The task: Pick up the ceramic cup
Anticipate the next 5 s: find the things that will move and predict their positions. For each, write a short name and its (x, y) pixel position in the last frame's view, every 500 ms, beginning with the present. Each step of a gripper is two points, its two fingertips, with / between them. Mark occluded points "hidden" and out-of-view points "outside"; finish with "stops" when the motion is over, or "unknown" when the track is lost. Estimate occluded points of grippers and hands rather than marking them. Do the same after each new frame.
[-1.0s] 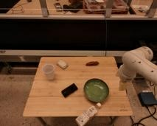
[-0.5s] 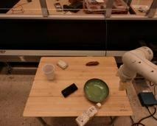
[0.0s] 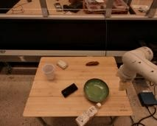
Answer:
robot's right gripper: (120, 89)/(116, 75) (120, 89)/(116, 75) (120, 89)/(116, 75) (120, 87)/(116, 72) (100, 71)/(92, 57) (80, 68)/(68, 57) (70, 68)/(57, 60) (63, 68)/(51, 60) (60, 71)/(48, 64) (58, 73)/(48, 68) (54, 68)/(52, 67)

